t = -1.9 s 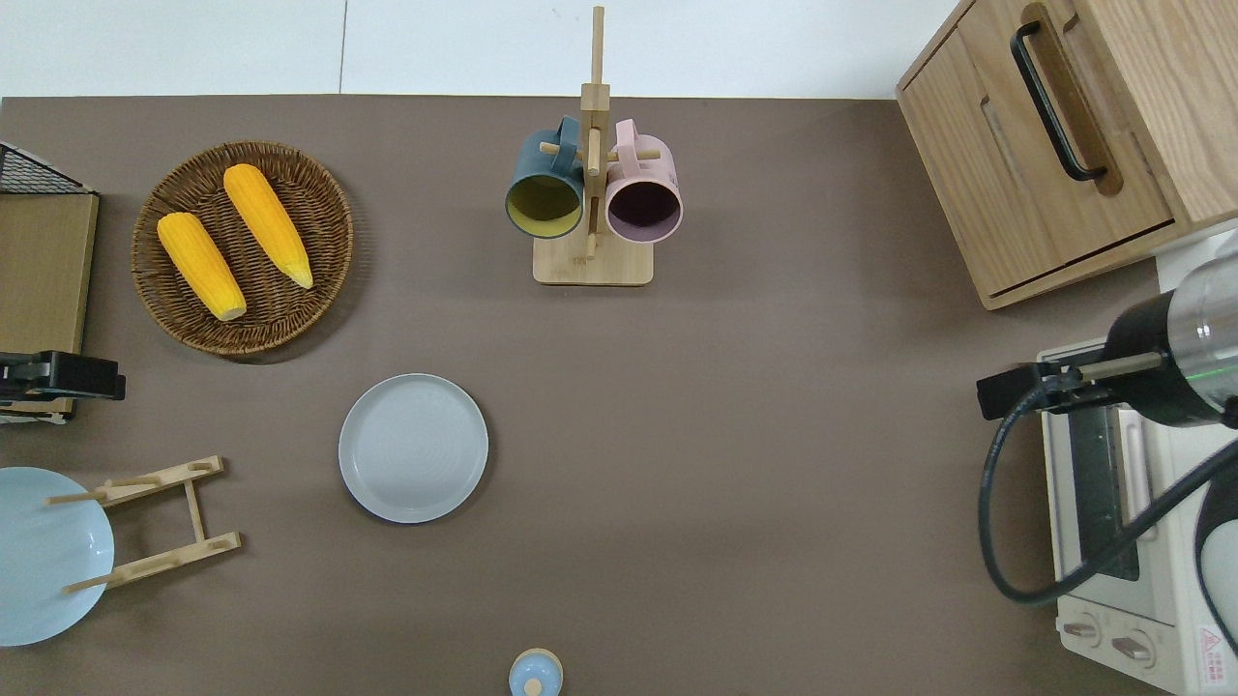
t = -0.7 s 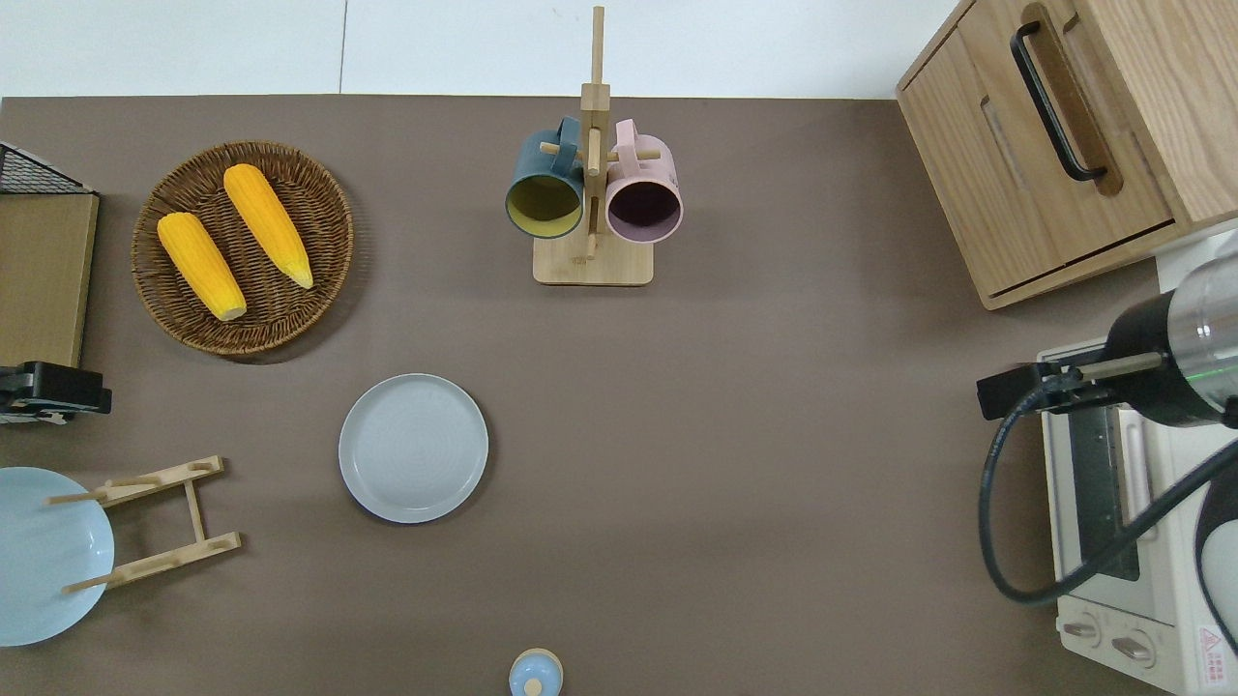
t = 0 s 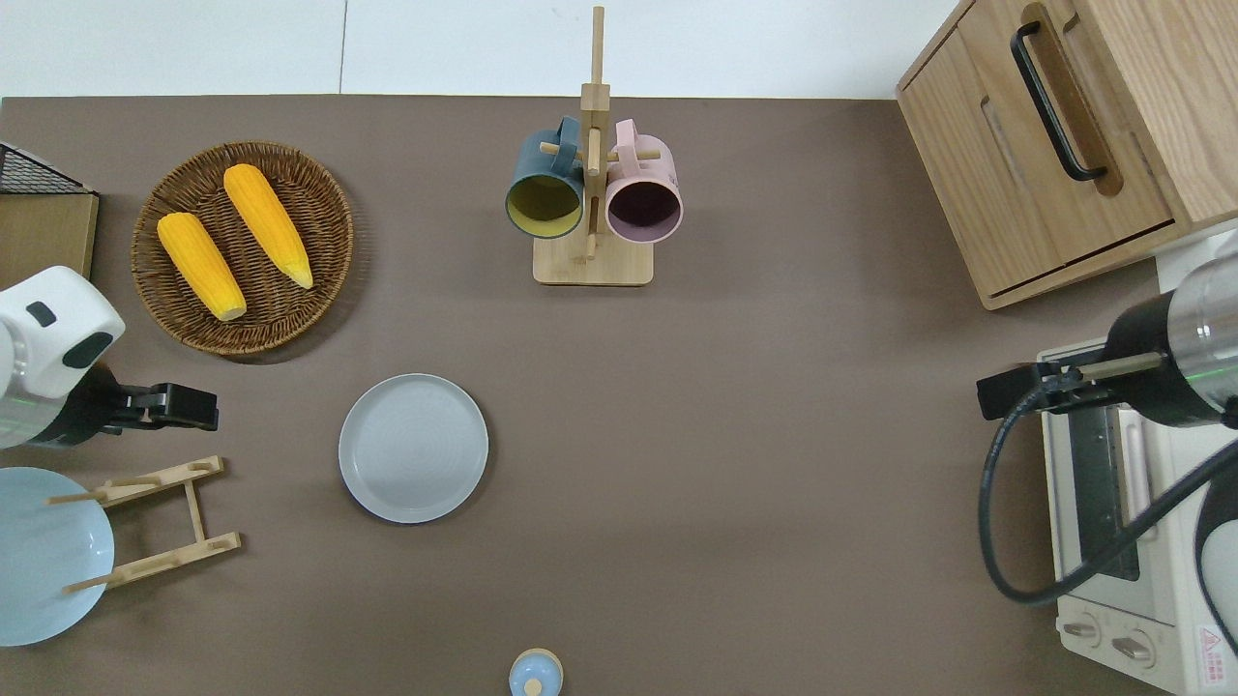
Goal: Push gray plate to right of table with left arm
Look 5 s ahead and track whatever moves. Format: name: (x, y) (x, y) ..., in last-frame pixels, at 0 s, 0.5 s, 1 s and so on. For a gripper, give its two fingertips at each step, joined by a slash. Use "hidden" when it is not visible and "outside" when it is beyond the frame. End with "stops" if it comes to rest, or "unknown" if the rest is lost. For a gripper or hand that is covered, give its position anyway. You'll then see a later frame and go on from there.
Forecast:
gray plate: (412, 449) (412, 449) (412, 449) (412, 449) (412, 449) (412, 449) (417, 448) (425, 446) (431, 443) (516, 448) (566, 449)
robot's left gripper: (214, 422)/(125, 427) (268, 449)/(189, 459) (342, 455)/(269, 469) (350, 463)/(280, 478) (370, 457)/(303, 472) (380, 455)/(317, 471) (368, 459)/(347, 465) (363, 460)/(361, 461) (378, 462)/(376, 463) (454, 473)/(452, 474) (517, 475)/(515, 476)

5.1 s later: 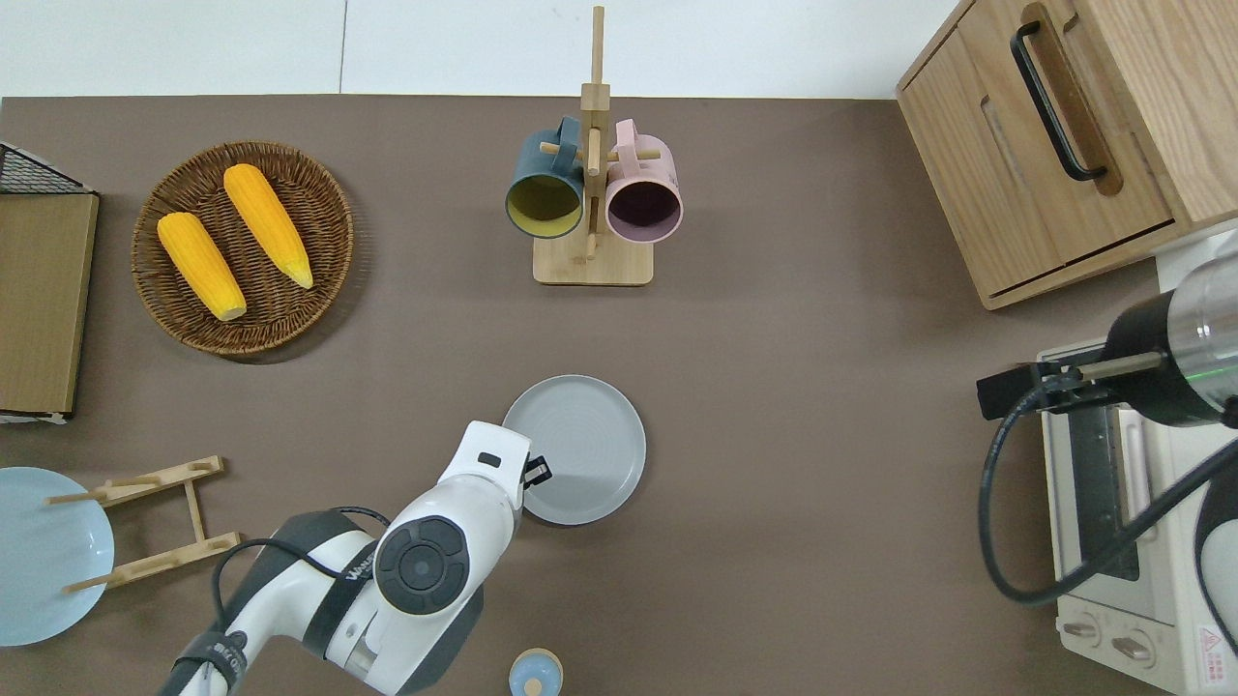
gray plate: (573, 449) (619, 450) (692, 454) (736, 459) (793, 476) (802, 478) stops
robot's left gripper: (526, 474)/(523, 476) (603, 484)/(601, 485) (665, 497)/(663, 499) (709, 503)/(707, 504) (737, 515)/(735, 516) (750, 517)/(743, 522) (761, 509)/(725, 533) (751, 490)/(695, 528) (732, 456)/(669, 498) (632, 412)/(552, 446) (447, 357)/(352, 384)

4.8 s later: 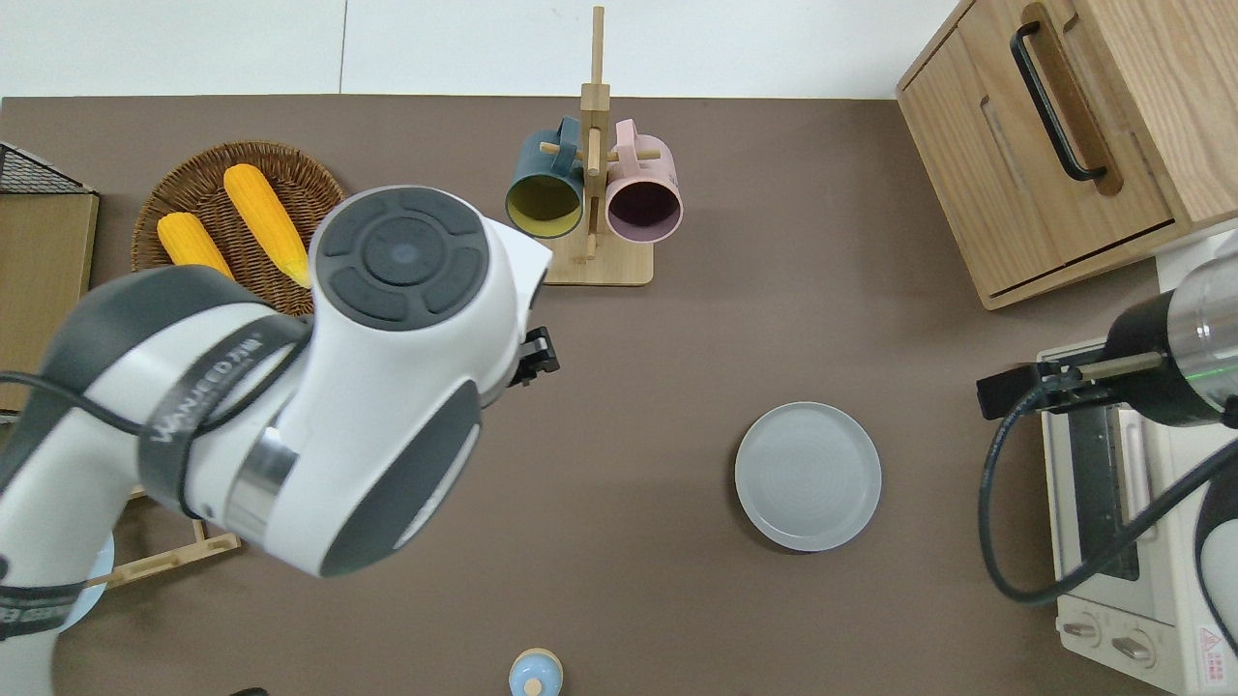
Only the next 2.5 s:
robot's left gripper: (516, 377)/(425, 408) (361, 338)/(264, 363) (267, 328)/(168, 349) (276, 310)/(183, 323) (269, 314)/(178, 318) (258, 312)/(167, 317)

